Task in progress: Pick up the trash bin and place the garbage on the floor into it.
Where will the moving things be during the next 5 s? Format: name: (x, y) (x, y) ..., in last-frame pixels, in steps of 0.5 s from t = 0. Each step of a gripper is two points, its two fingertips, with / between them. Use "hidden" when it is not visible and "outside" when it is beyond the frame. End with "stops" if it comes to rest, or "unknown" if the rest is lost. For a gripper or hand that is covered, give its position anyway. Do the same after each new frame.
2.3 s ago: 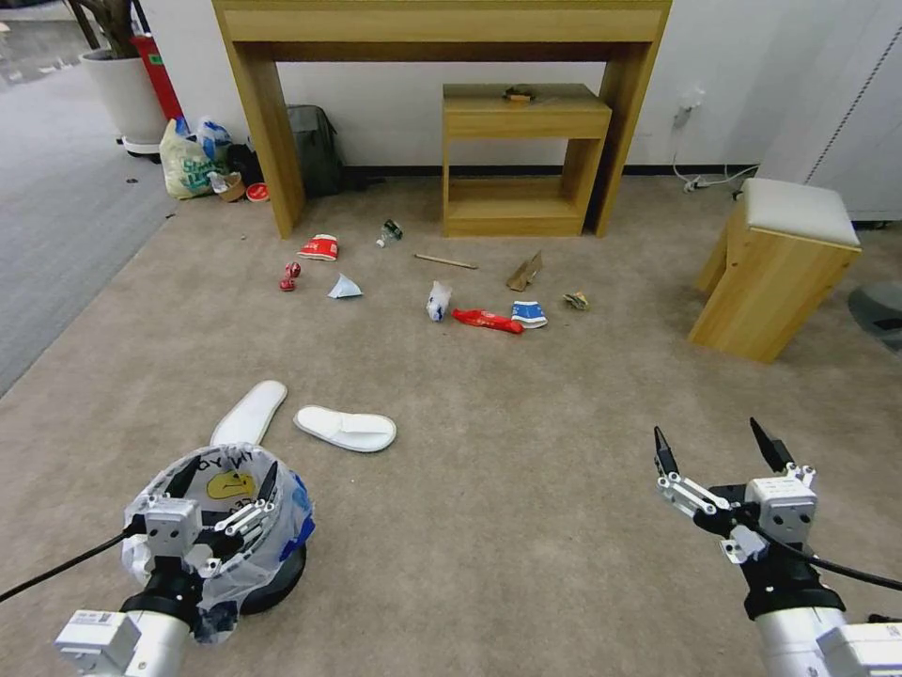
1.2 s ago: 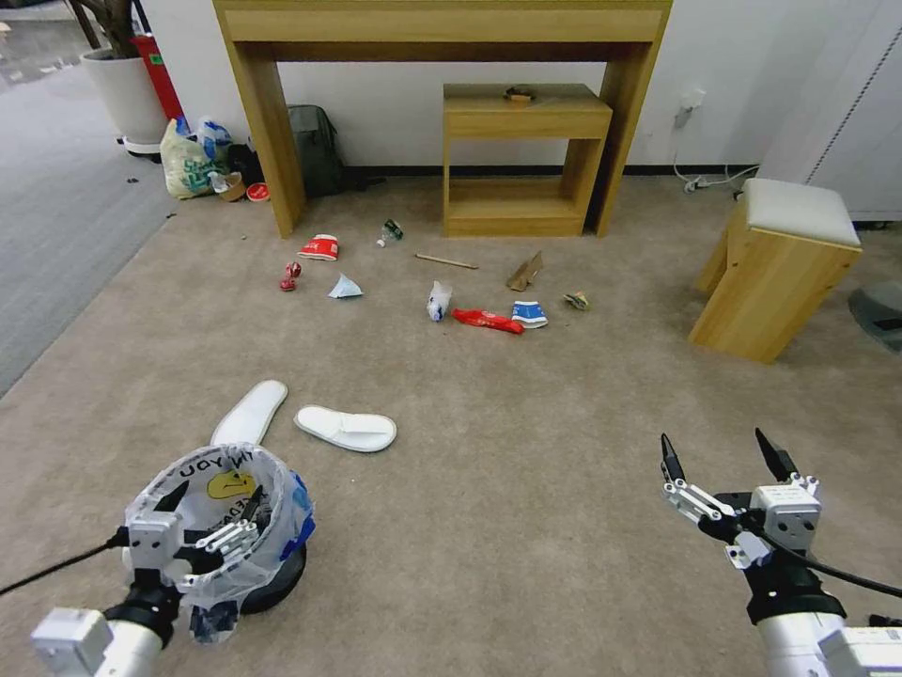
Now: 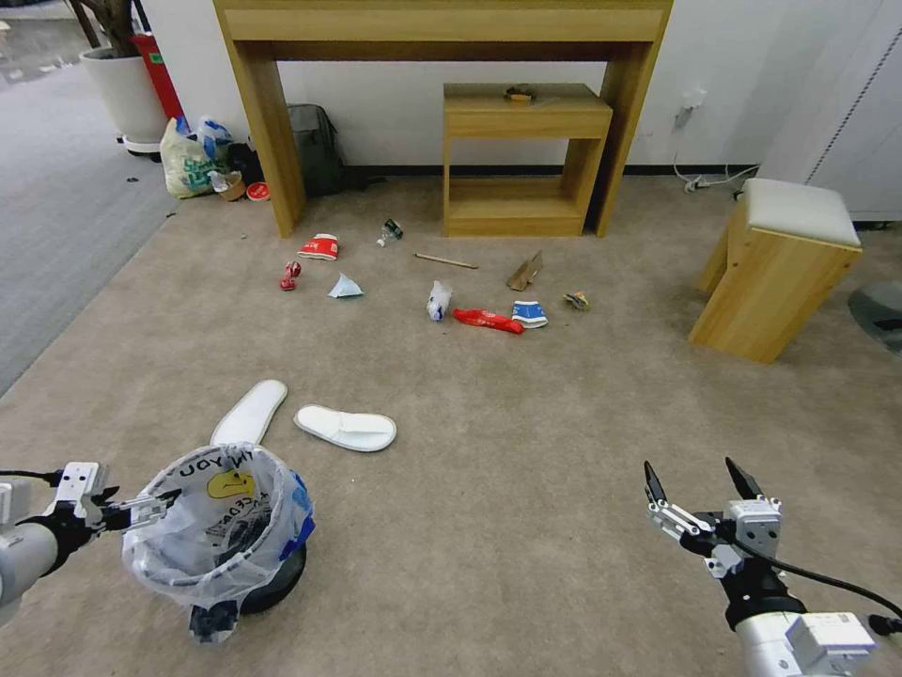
trash bin with plastic liner: (221, 535) (221, 535) (221, 535) (222, 535) (224, 538) (227, 540) (217, 530) (238, 535) (277, 545) (286, 552) (283, 552)
robot's left gripper: (115, 496)/(182, 493) (120, 508)/(181, 510) (126, 513)/(184, 514) (132, 517)/(186, 517) (157, 519)/(178, 519) (171, 520)/(172, 520) (157, 515)/(158, 514) (171, 527)/(172, 527) (195, 535)/(196, 535) (231, 562)/(232, 561) (212, 559)/(212, 559)
robot's right gripper: (732, 459)/(649, 463) (729, 465)/(648, 468) (724, 471)/(645, 470) (725, 471)/(646, 469) (729, 471)/(650, 467) (734, 470)/(654, 465) (740, 470)/(659, 463) (739, 468)/(658, 462) (728, 464)/(649, 458) (721, 452)/(641, 447) (722, 449)/(641, 445)

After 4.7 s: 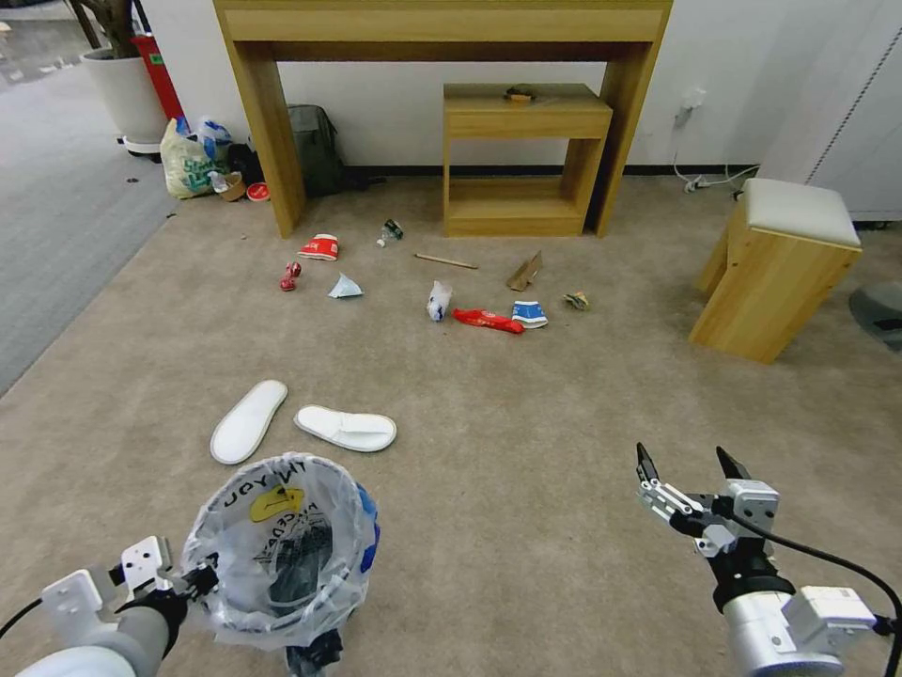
trash bin with plastic liner: (282, 554) (283, 550) (290, 548) (296, 546) (297, 547) (299, 545) (299, 543) (297, 539) (290, 536) (280, 535) (279, 538)
white slipper: (249, 422) (249, 422) (261, 422) (281, 425) (334, 437) (399, 456) (437, 474) (467, 489) stops
white slipper: (345, 429) (345, 429) (359, 430) (382, 433) (439, 445) (506, 463) (549, 482) (582, 498) stops
robot's left gripper: (226, 562)/(226, 562) (215, 554)/(215, 554) (223, 554)/(224, 554) (228, 548)/(228, 548) (230, 549)/(230, 549) (232, 546)/(233, 546) (234, 543)/(234, 543) (232, 540)/(233, 540) (228, 533)/(228, 533) (213, 542)/(214, 541) (210, 548)/(210, 548)
robot's right gripper: (721, 451)/(641, 447) (720, 441)/(640, 438) (726, 438)/(644, 435) (731, 439)/(649, 434) (729, 440)/(647, 436) (729, 440)/(647, 436) (728, 441)/(646, 436) (713, 448)/(637, 442) (648, 432)/(590, 430) (550, 436)/(504, 443) (529, 473)/(484, 474)

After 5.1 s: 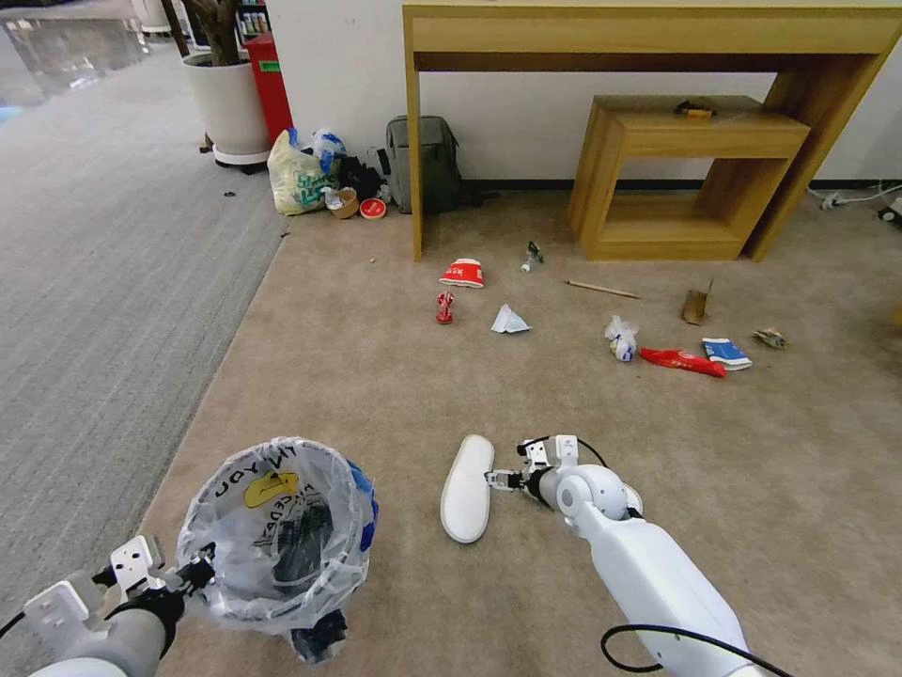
trash bin with plastic liner: (279, 539) (282, 540) (283, 541) (284, 542) (286, 543) (287, 544) (288, 547) (290, 548) stops
robot's left gripper: (212, 549)/(212, 548) (213, 551)/(214, 550) (216, 552)/(216, 552) (218, 552)/(218, 552) (219, 552)/(219, 552) (222, 554)/(222, 554) stops
robot's right gripper: (530, 474)/(487, 474) (527, 473)/(489, 476) (520, 475)/(485, 481) (514, 474)/(479, 481) (507, 474)/(471, 482) (510, 478)/(474, 485) (501, 478)/(466, 487) (491, 474)/(457, 483) (502, 482)/(466, 491) (494, 479)/(459, 488) (484, 480)/(451, 490)

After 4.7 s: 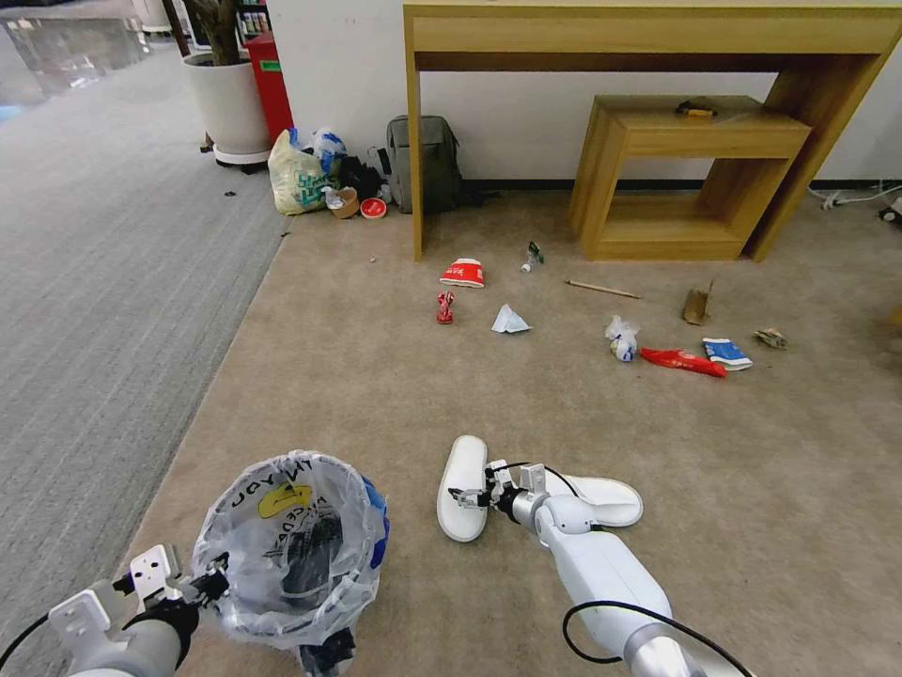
white slipper: (462, 489) (461, 487) (465, 482) (471, 476) (441, 380) (386, 279) (311, 359) (256, 434) (283, 491) (311, 547) (318, 581)
robot's left gripper: (226, 558)/(226, 558) (226, 559)/(227, 559) (227, 558)/(227, 558) (228, 553)/(228, 553) (219, 547)/(220, 546) (218, 546)/(219, 546) (227, 543)/(227, 542) (232, 544)/(233, 544) (235, 543)/(235, 543) (239, 541)/(240, 541) (240, 549)/(240, 549)
robot's right gripper: (488, 480)/(454, 489) (480, 482)/(452, 490) (469, 486)/(461, 488) (470, 485)/(469, 486) (477, 416)/(476, 417) (389, 302)/(387, 303) (274, 389)/(273, 392) (266, 450)/(265, 453) (273, 479)/(270, 486) (290, 466)/(270, 509) (385, 388)/(344, 438)

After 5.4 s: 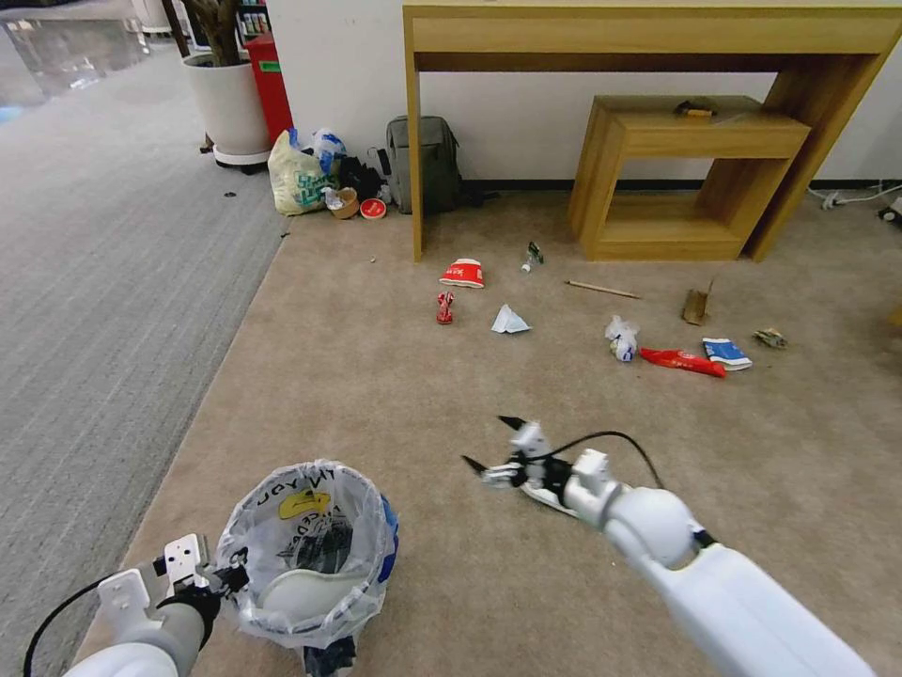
trash bin with plastic liner: (307, 559) (310, 563) (310, 566) (309, 567) (308, 567) (308, 566) (310, 564) (317, 562) (325, 560) stops
white slipper: (313, 595) (314, 599) (314, 602) (313, 604) (312, 604) (312, 603) (315, 601) (320, 598) (328, 597) stops
white slipper: (582, 498) (582, 498) (582, 498) (582, 498) (580, 496) (581, 496) (586, 481) (525, 426) (419, 354) (289, 397) (261, 450)
robot's left gripper: (243, 553)/(244, 553) (248, 556)/(248, 556) (247, 560)/(247, 560) (246, 562)/(246, 562) (245, 562)/(246, 562) (244, 559)/(245, 559) (247, 558)/(248, 558) (251, 554)/(251, 554) (263, 548)/(263, 548) (267, 551)/(267, 551) (270, 551)/(271, 551)
robot's right gripper: (485, 414)/(448, 455) (573, 456)/(547, 493) (617, 482)/(593, 517) (619, 485)/(592, 514) (600, 492)/(582, 509) (589, 504)/(588, 505) (595, 493)/(594, 493) (592, 432)/(592, 432) (465, 354)/(464, 354) (298, 411)/(298, 411) (262, 478)/(262, 479)

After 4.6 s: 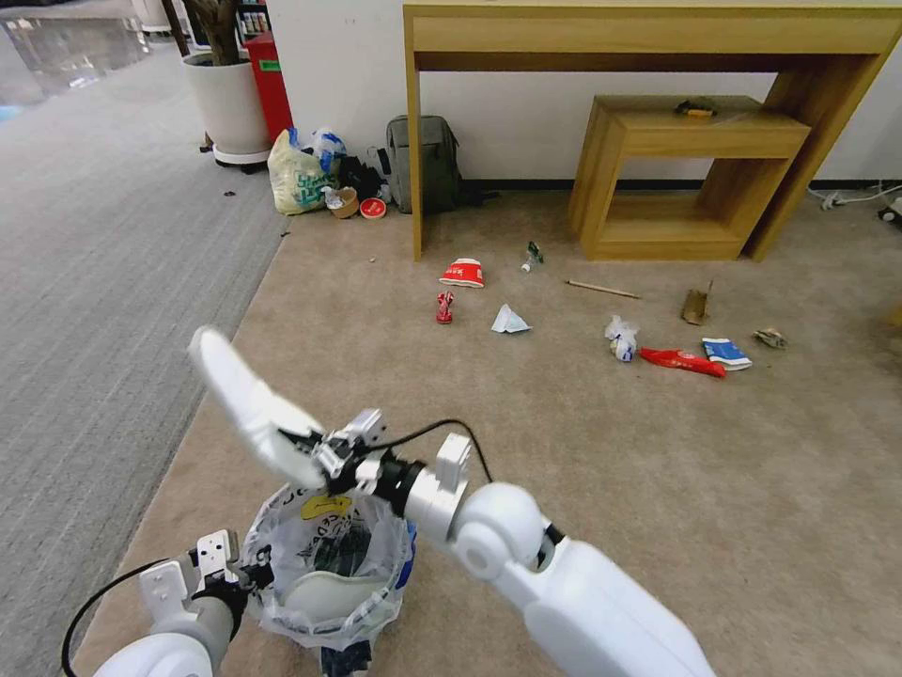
white slipper: (262, 412) (260, 459) (272, 483) (280, 495) (289, 512) (289, 517) (287, 520) (290, 519) (290, 523) stops
robot's right gripper: (285, 430)/(285, 430) (265, 485)/(265, 485) (291, 498)/(291, 498) (305, 499)/(297, 507) (325, 487)/(289, 521) (336, 467)/(287, 513) (367, 445)/(325, 495) (409, 427)/(370, 474) (540, 408)/(494, 434) (606, 425)/(552, 440) (634, 430)/(575, 440)

